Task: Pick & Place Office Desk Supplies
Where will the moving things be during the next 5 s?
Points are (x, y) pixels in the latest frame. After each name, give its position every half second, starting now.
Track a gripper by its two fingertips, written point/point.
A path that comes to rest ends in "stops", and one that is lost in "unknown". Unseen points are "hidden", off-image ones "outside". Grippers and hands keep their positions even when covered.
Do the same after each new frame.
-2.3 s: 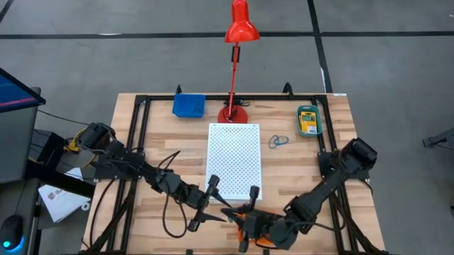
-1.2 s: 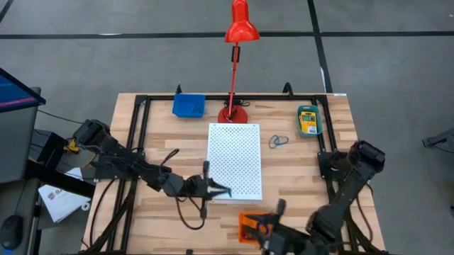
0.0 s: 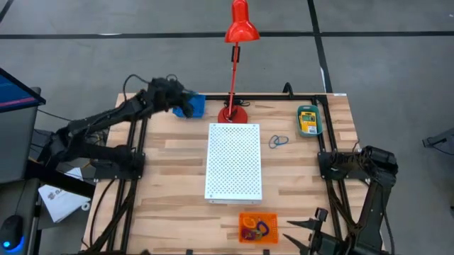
blue hair tie: (193, 94) (192, 101) (192, 107) stops
robot's left gripper: (193, 95)/(193, 95) (196, 95)/(196, 95) (193, 96)/(194, 98) (191, 96)/(196, 101) (192, 96)/(196, 100) (199, 114)/(202, 121) (201, 167)/(199, 176) (198, 191)/(193, 202) (198, 194)/(193, 205) (193, 202)/(187, 213) (193, 203)/(186, 214)
robot's right gripper: (283, 234)/(287, 222) (277, 222)/(281, 211) (277, 216)/(281, 206) (276, 216)/(281, 206) (275, 215)/(280, 204) (278, 198)/(284, 190) (290, 164)/(297, 160) (288, 139)/(296, 137) (284, 128)/(291, 128) (280, 135)/(287, 136) (277, 132)/(283, 133)

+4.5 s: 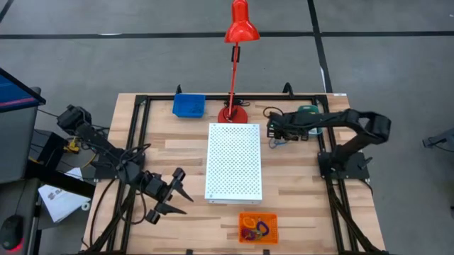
blue hair tie: (274, 142) (274, 142) (275, 142) (279, 143) (280, 145) (282, 149) hidden hidden hidden hidden hidden
robot's right gripper: (280, 135)/(287, 136) (277, 132)/(283, 133) (279, 136)/(284, 136) (282, 140)/(287, 140) (283, 143)/(283, 143) (287, 141)/(287, 141) (285, 143)/(287, 143) (285, 144)/(292, 144) (287, 145)/(290, 145) (288, 143)/(288, 143) (285, 140)/(285, 140)

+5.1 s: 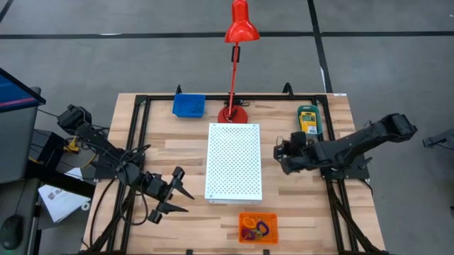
blue hair tie: (279, 141) (270, 154) (246, 198) (235, 206) (225, 207) (226, 204) (223, 193) (211, 165) (196, 119) (195, 104) (192, 106)
robot's left gripper: (194, 200)/(189, 212) (202, 197)/(199, 208) (222, 201)/(220, 213) (227, 204)/(225, 215) (227, 206)/(224, 218) (227, 201)/(226, 207) (227, 194)/(227, 194) (209, 161)/(209, 161) (194, 114)/(194, 114) (195, 98)/(195, 98) (194, 96)/(194, 96)
robot's right gripper: (283, 141)/(283, 141) (272, 153)/(272, 153) (246, 193)/(246, 193) (232, 208)/(232, 208) (228, 202)/(228, 202) (228, 201)/(228, 201) (234, 208)/(235, 205) (248, 215)/(251, 211) (249, 217)/(252, 213) (253, 216)/(256, 212) (279, 163)/(282, 159)

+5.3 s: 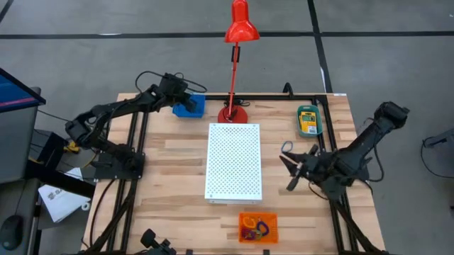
blue hair tie: (287, 147) (287, 147) (287, 147) (287, 147) (287, 147) (287, 147) (287, 147) (286, 148) (283, 154) (271, 169) (255, 187)
robot's left gripper: (190, 95)/(190, 95) (188, 97)/(188, 97) (187, 102)/(187, 102) (186, 97)/(192, 101) (198, 111)/(203, 118) (204, 135)/(206, 145) (205, 145)/(206, 156) (205, 152)/(205, 163) (201, 176)/(199, 188) (209, 199)/(203, 211) (238, 180)/(239, 194)
robot's right gripper: (280, 156)/(282, 152) (275, 152)/(277, 150) (275, 152)/(278, 150) (278, 150)/(281, 148) (289, 152)/(293, 151) (290, 149)/(294, 149) (290, 146)/(293, 146) (289, 147)/(290, 147) (292, 150)/(292, 150) (273, 164)/(273, 164) (256, 183)/(256, 183)

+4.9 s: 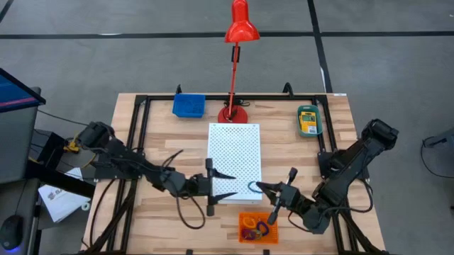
blue hair tie: (255, 187) (251, 185) (248, 183) (246, 183) (235, 164) (216, 134) (207, 123) (198, 112) (195, 109) stops
robot's left gripper: (236, 180)/(236, 193) (240, 174)/(242, 187) (242, 173)/(243, 186) (243, 179)/(243, 180) (237, 165)/(237, 165) (201, 114)/(201, 114) (191, 97)/(191, 97) (193, 99)/(193, 99) (186, 97)/(190, 99) (171, 97)/(179, 100) (170, 101)/(178, 102)
robot's right gripper: (256, 183)/(256, 183) (252, 181)/(252, 181) (248, 179)/(248, 179) (247, 180)/(247, 180) (254, 184)/(256, 180) (270, 186)/(273, 181) stops

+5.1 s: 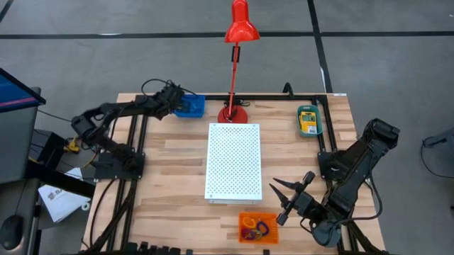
blue hair tie: (190, 109) (191, 109) (192, 109) (194, 111) (198, 117) (201, 122) (205, 137) (207, 159) (211, 161) (215, 152) (219, 142)
blue hair tie: (188, 108) (189, 108) (190, 108) (192, 110) (196, 115) (200, 121) (204, 136) (208, 157) (212, 159) (216, 150) (220, 140)
blue hair tie: (193, 108) (194, 108) (195, 108) (197, 111) (200, 117) (204, 123) (207, 139) (208, 161) (211, 164) (215, 154) (219, 145)
blue plastic basket: (189, 106) (189, 106) (190, 105) (193, 107) (197, 113) (201, 119) (205, 134) (209, 155) (213, 157) (217, 148) (221, 139)
robot's left gripper: (169, 101)/(178, 102) (174, 104)/(181, 105) (177, 104)/(177, 104) (176, 99)/(176, 99) (176, 98)/(176, 98) (187, 112)/(187, 112) (199, 125)/(199, 125) (215, 139)/(215, 139) (216, 137)/(216, 137) (224, 131)/(224, 131) (224, 126)/(224, 126)

